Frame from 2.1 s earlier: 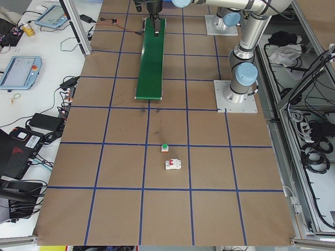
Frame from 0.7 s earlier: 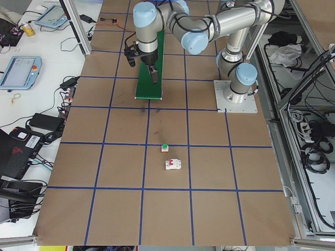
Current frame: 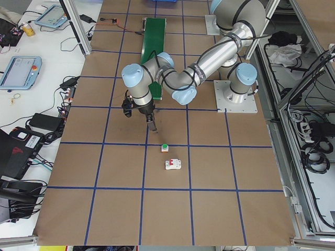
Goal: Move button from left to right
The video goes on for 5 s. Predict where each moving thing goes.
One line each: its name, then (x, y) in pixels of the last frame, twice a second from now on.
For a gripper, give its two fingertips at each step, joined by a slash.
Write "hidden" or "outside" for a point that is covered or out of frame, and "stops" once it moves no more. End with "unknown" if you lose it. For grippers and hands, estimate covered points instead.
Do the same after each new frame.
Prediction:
white push button with green cap: (165, 148) (165, 148) (165, 148) (165, 148) (165, 148) (165, 148) (165, 148) (164, 142) (163, 134) (161, 126) (158, 111)
left gripper: (153, 131)/(152, 122) (152, 142)/(153, 134) (154, 150)/(156, 142) (158, 155)/(160, 146) (159, 158)/(162, 148) (159, 158)/(164, 149) (160, 157)/(164, 149) (160, 150)/(164, 143) (160, 140)/(164, 135) (160, 130)/(164, 126) (156, 114)/(161, 112)

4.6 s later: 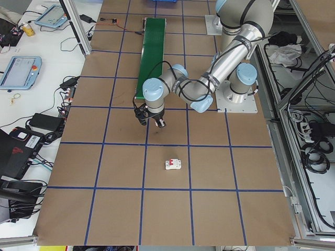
white push button with green cap: (161, 123) (157, 107) (153, 90) (149, 75) (148, 77) (148, 80) (148, 80) (149, 80) (149, 79) hidden (151, 58)
left gripper: (160, 127)/(164, 124) (155, 110)/(160, 107) (150, 92)/(156, 91) (146, 76)/(153, 75) (145, 78)/(152, 78) (145, 81)/(151, 80) (144, 81)/(152, 81) (144, 81)/(154, 81) (144, 80)/(155, 81) (144, 78)/(156, 80) (142, 65)/(151, 70)

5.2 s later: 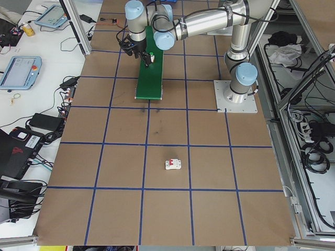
white push button with green cap: (151, 58) (152, 52) (152, 46) (153, 40) (154, 35) (154, 30) (154, 27) hidden hidden hidden hidden
left gripper: (141, 59)/(148, 65) (140, 47)/(143, 53) (142, 36)/(142, 41) (145, 26)/(145, 31) (151, 18)/(150, 23) (152, 18)/(152, 23) (154, 19)/(154, 24) (156, 21)/(156, 26) (158, 22)/(158, 27) (158, 25)/(158, 30) (157, 28)/(157, 33)
right gripper: outside outside (157, 19)/(158, 15) (157, 19)/(158, 15) (156, 20)/(158, 16) (155, 24)/(156, 19) (154, 26)/(155, 22) outside outside outside outside

